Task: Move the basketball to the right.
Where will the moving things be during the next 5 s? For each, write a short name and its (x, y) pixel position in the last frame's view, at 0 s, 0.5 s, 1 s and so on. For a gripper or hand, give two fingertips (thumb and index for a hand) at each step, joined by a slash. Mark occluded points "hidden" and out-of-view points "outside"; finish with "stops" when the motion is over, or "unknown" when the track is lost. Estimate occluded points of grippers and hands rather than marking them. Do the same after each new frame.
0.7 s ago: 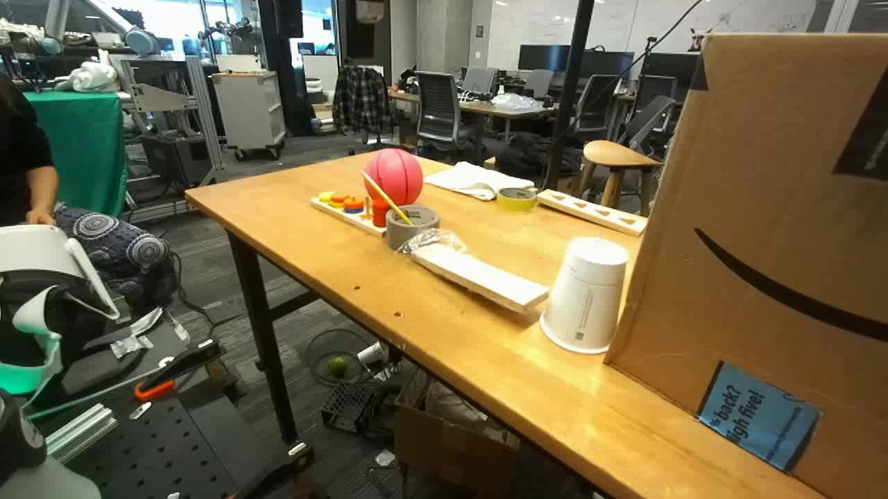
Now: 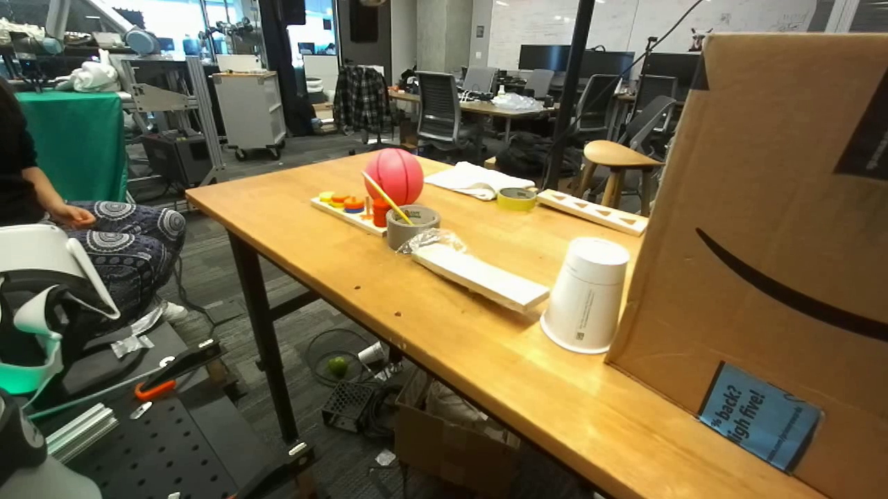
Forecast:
pink basketball: (393, 179) (393, 179) (393, 179) (393, 179) (393, 179) (393, 179) (393, 179) (393, 179) (393, 179) (395, 180) (412, 184)
black robot gripper: outside outside (289, 39)/(359, 40) (264, 45)/(334, 52) (253, 67)/(318, 75) (277, 100)/(329, 108) (296, 121)/(339, 130) (319, 128)/(361, 139) (341, 135)/(381, 148) (347, 140)/(391, 153) (370, 133)/(418, 148)
human hand on the left: outside outside (79, 137)/(81, 157) (122, 154)/(121, 171) (144, 182)/(139, 195) (141, 215)/(138, 226) (125, 243)/(129, 254) (105, 244)/(113, 253) (84, 244)/(95, 251) (61, 233)/(72, 241) (42, 218)/(50, 227)

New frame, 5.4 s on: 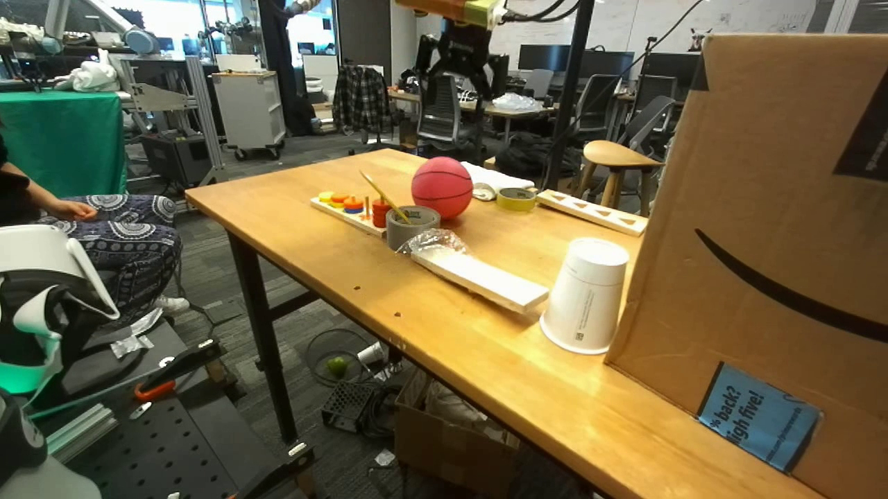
pink basketball: (441, 189) (432, 181) (422, 173) (403, 166) (419, 168) (440, 174) (440, 176) (439, 177) (446, 181) (472, 193) (534, 219)
black robot gripper: (423, 112)/(479, 121) (375, 89)/(428, 97) (327, 65)/(377, 73) (292, 95)/(340, 104) (286, 111)/(336, 118) (312, 102)/(355, 107) (334, 125)/(376, 130) (356, 151)/(397, 155) (384, 161)/(426, 164) (410, 162)/(454, 162) (433, 148)/(480, 142)
human hand on the left: outside outside (105, 177)/(110, 194) (143, 190)/(143, 205) (157, 193)/(158, 208) (159, 206)/(159, 221) (149, 225)/(147, 239) (138, 245)/(134, 258) outside outside outside
human hand on the right: (82, 215)/(97, 213) (83, 207)/(99, 207) (83, 200)/(101, 201) (96, 201)/(117, 195) (101, 202)/(124, 194) (103, 202)/(127, 194) stops

